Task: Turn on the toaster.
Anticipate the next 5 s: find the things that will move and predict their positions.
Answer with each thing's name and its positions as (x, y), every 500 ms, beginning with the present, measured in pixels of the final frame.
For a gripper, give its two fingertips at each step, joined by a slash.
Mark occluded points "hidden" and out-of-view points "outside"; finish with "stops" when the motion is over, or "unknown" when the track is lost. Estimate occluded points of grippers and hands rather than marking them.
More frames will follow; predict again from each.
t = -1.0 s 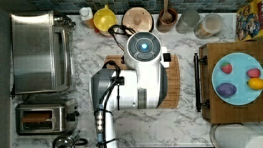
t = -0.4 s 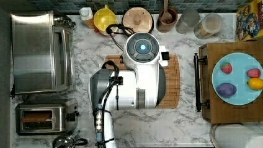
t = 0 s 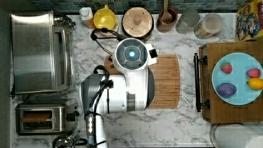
gripper: (126, 68)/(122, 66) (107, 80)/(104, 79) (91, 100)/(87, 100) (81, 106)/(77, 106) (78, 114)/(75, 114) (76, 117)/(72, 118) (75, 115)/(71, 116) (76, 115)/(73, 115) (76, 116)/(72, 116) (77, 115)/(74, 115) (78, 113)/(74, 114)

